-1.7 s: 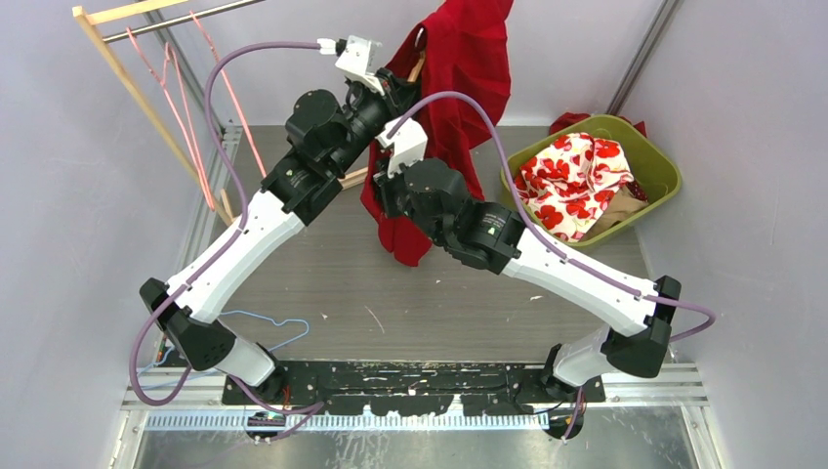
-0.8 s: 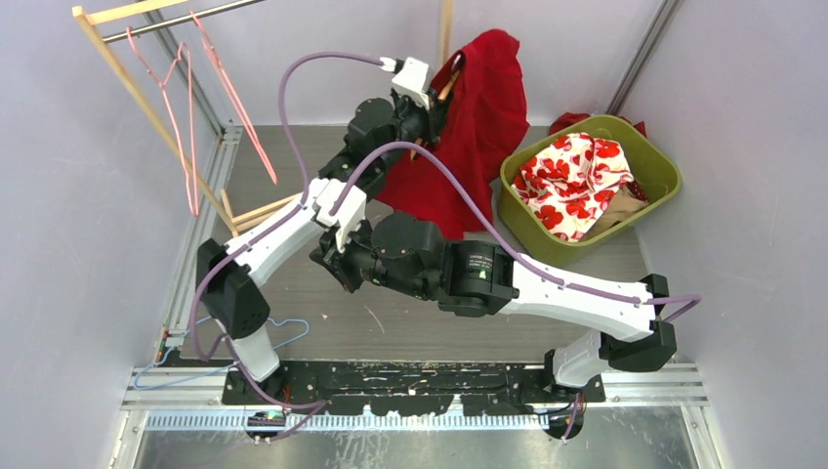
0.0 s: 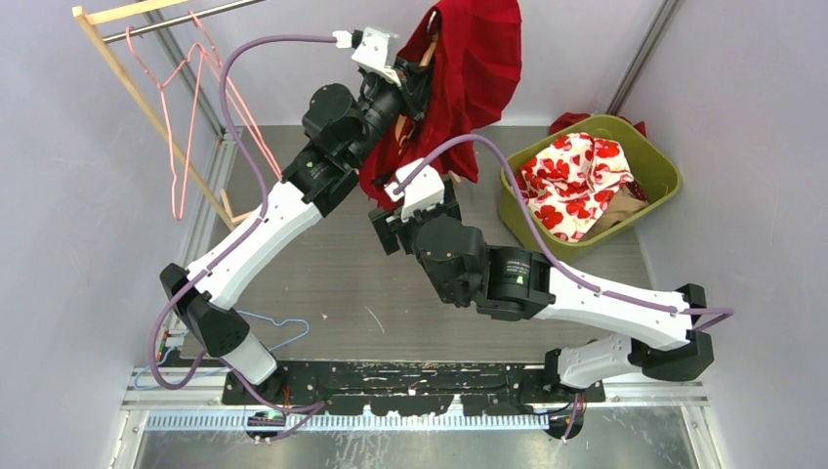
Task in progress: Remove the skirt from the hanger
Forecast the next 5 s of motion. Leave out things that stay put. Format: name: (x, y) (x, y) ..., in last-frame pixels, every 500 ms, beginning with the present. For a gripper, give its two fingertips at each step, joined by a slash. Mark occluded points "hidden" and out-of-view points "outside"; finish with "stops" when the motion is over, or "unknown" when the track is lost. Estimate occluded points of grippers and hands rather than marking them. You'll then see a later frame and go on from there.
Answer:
red skirt: (450, 93) (458, 106) (466, 119) (471, 125) (477, 128) (480, 128) (481, 127) (478, 128) (476, 124) (474, 122) (462, 119)
orange wavy hanger: (427, 80) (437, 83) (447, 86) (457, 93) (459, 102) (458, 107) (457, 110) (456, 108) (452, 103) (449, 101) (440, 104)
robot's left gripper: (433, 62)/(437, 63) (448, 81)/(452, 83) (451, 78)/(454, 80) (461, 86)/(465, 88) (465, 93)/(469, 95) (465, 99)/(469, 101) (464, 102)/(467, 104) (463, 100)/(466, 102) (458, 99)/(461, 100) (451, 93)/(455, 95) (444, 93)/(448, 94)
robot's right gripper: (382, 210)/(421, 190) (392, 206)/(434, 179) (416, 209)/(416, 209) (382, 257)/(418, 227) (410, 215)/(444, 182) (413, 198)/(449, 165) (391, 227)/(422, 189) (386, 227)/(417, 188) (391, 206)/(392, 206) (402, 230)/(403, 229) (382, 229)/(383, 229)

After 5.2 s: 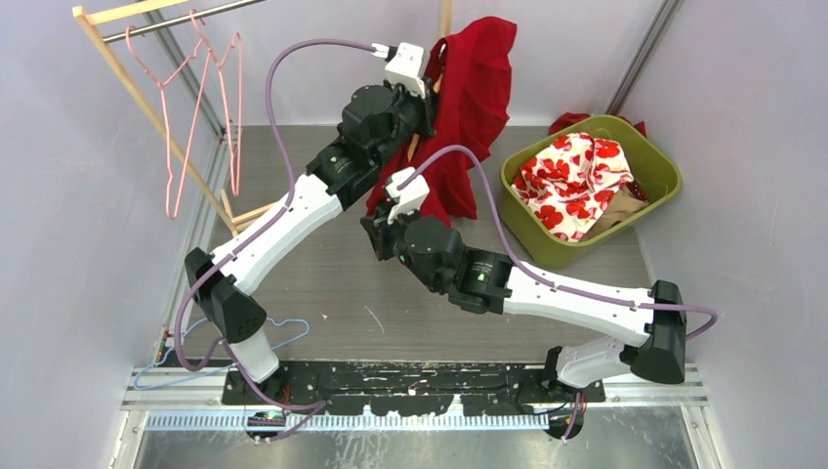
red skirt: (453, 119) (419, 119) (363, 104) (340, 150) (332, 191) (357, 211) (368, 217) (369, 210) (371, 201) (385, 138) (391, 134)
orange wavy hanger: (433, 106) (408, 110) (367, 119) (350, 133) (346, 171) (355, 196) (372, 202) (371, 197) (370, 192) (381, 135) (389, 120)
robot's left gripper: (437, 90)/(441, 92) (410, 95)/(414, 94) (377, 113)/(381, 112) (369, 128)/(372, 127) (362, 174)/(364, 175) (364, 210)/(366, 211) (380, 212)/(382, 213) (380, 207)/(382, 208) (380, 195)/(382, 196) (393, 124)/(396, 124) (403, 120)/(405, 120)
robot's right gripper: (363, 222)/(363, 221) (376, 227)/(377, 227) (408, 201)/(409, 201) (392, 253)/(417, 236) (420, 199)/(455, 173) (405, 167)/(441, 137) (409, 169)/(446, 137) (395, 189)/(429, 158) (389, 200)/(416, 175) (357, 239)/(375, 217) (363, 222)/(384, 203)

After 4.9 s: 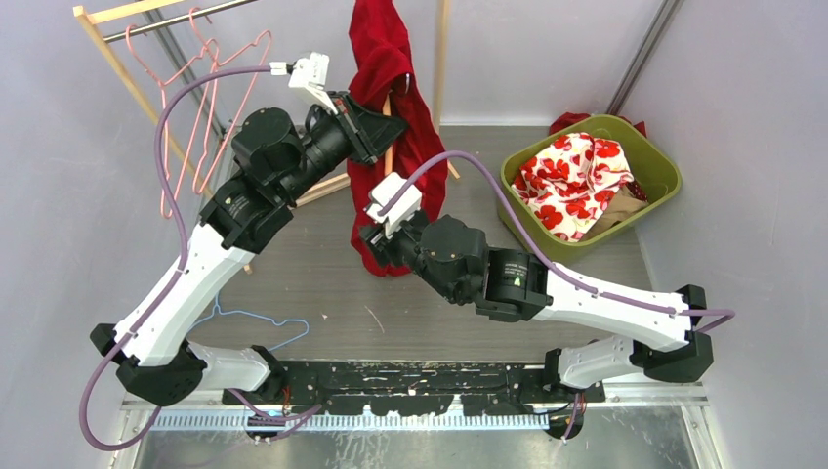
red skirt: (392, 135) (386, 132) (398, 153) (422, 143) (407, 128) (368, 133) (361, 135) (367, 148) (375, 194) (392, 212) (408, 204)
orange wavy hanger: (389, 119) (384, 124) (401, 135) (404, 124) (394, 123) (378, 134) (369, 130) (362, 134) (374, 173) (386, 203) (393, 212)
robot's left gripper: (403, 119)/(405, 119) (397, 124)/(399, 124) (416, 127)/(418, 128) (434, 119)/(436, 119) (394, 128)/(396, 128) (392, 136)/(394, 136) (385, 126)/(387, 126) (384, 139)/(385, 139) (394, 184)/(396, 184) (401, 217)/(402, 218) (386, 258)/(387, 260)
robot's right gripper: (362, 223)/(383, 203) (373, 213)/(374, 212) (350, 222)/(350, 222) (364, 233)/(364, 233) (412, 221)/(434, 210) (405, 245)/(441, 220) (397, 266)/(438, 227) (429, 193)/(482, 167) (397, 176)/(448, 146) (422, 171)/(444, 157) (438, 162)/(440, 162)

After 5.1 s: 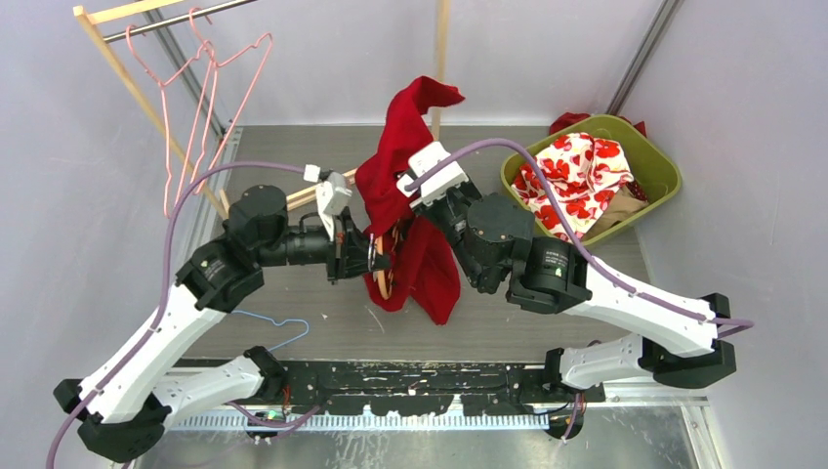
red skirt: (411, 201) (436, 148) (440, 118) (422, 155) (390, 214) (433, 197) (476, 179) (523, 145) (601, 141) (592, 163) (580, 181)
orange wavy hanger: (395, 214) (417, 168) (428, 134) (416, 143) (394, 166) (391, 192) (387, 221) (383, 239) (388, 232) (388, 225) (393, 195)
robot's left gripper: (390, 260)/(390, 262) (403, 200)/(404, 202) (425, 142)/(426, 144) (415, 144)/(417, 146) (396, 149)/(397, 151) (401, 171)/(402, 173) (370, 230)/(370, 233) (349, 260)/(350, 263) (360, 249)/(360, 252) (366, 239)/(367, 241) (373, 207)/(374, 210)
robot's right gripper: (437, 164)/(438, 163) (443, 156)/(444, 155) (447, 150)/(448, 149) (470, 137)/(471, 136) (439, 152)/(454, 144) (466, 137)/(466, 136) (505, 107)/(505, 106) (603, 3)/(604, 3) outside (643, 40)/(644, 40) (610, 155)/(611, 155)

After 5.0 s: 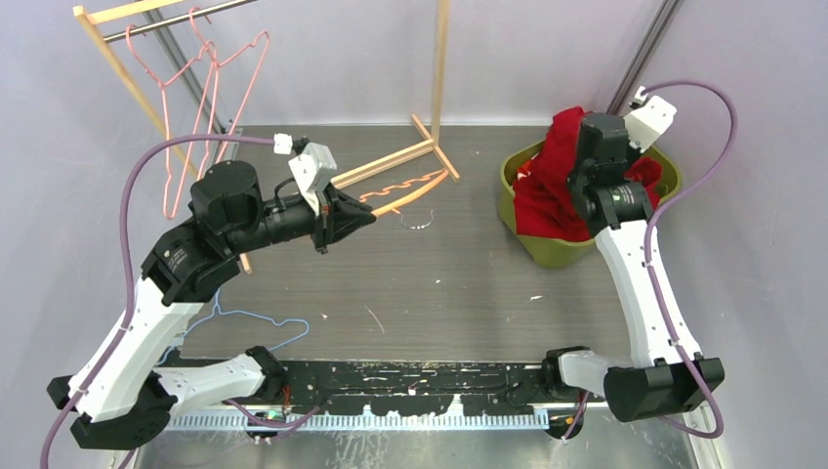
orange wavy hanger: (393, 198) (386, 143) (370, 123) (339, 100) (337, 71) (335, 58) (325, 61) (323, 71) (371, 175) (348, 149) (338, 169)
robot's left gripper: (374, 211)/(375, 213) (378, 154)/(380, 156) (374, 124)/(376, 126) (348, 80)/(351, 80) (332, 26)/(334, 25) (337, 22)/(339, 21) (323, 14)/(324, 13) (317, 29)/(318, 28) (318, 27)/(319, 26) (333, 65)/(333, 64) (324, 143)/(334, 140)
robot's right gripper: (613, 152)/(613, 152) (572, 202)/(572, 203) (576, 181)/(593, 202) (564, 73)/(597, 96) (550, 65)/(584, 82) (555, 67)/(589, 84) (553, 70)/(586, 85) (551, 75)/(583, 90) (554, 84)/(586, 99) (547, 96)/(580, 110) (535, 102)/(570, 115)

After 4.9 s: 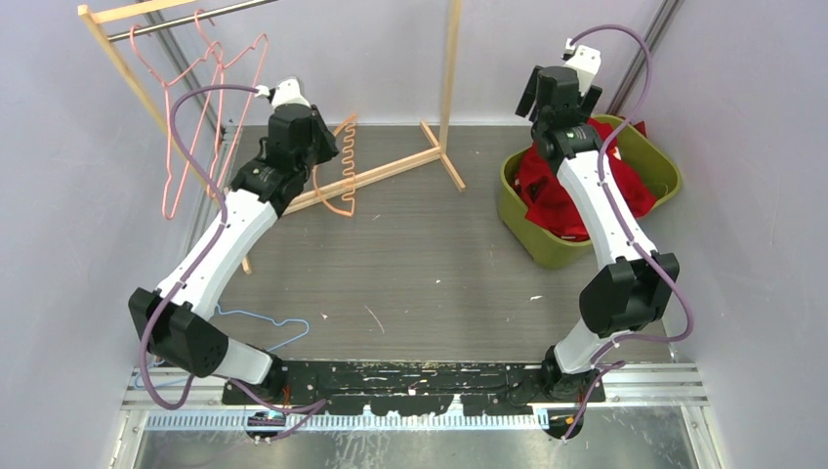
orange wavy hanger: (338, 168) (338, 169) (338, 170) (338, 170) (338, 170) (342, 169) (361, 165) (393, 166) (393, 182) (392, 199) (396, 216)
pink wire hanger: (232, 102) (228, 96) (230, 91) (232, 99) (235, 104) (235, 105) (254, 104) (303, 100) (311, 92) (320, 84) (329, 78)
robot's left gripper: (324, 140)/(332, 137) (306, 187)/(322, 174) (315, 180)/(328, 167) (311, 174)/(323, 164) (309, 183)/(321, 174) (321, 185)/(322, 185) (336, 162)/(337, 162) (361, 162)/(362, 162) (358, 183)/(360, 183) (356, 202)/(357, 203) (373, 231)/(374, 232)
robot's right gripper: (536, 101)/(571, 114) (531, 106)/(566, 118) (535, 111)/(568, 124) (539, 118)/(571, 131) (543, 122)/(574, 135) (545, 123)/(575, 136) (541, 123)/(570, 136) (542, 117)/(570, 132) (547, 119)/(576, 134) (555, 119)/(585, 134) (554, 124)/(585, 138)

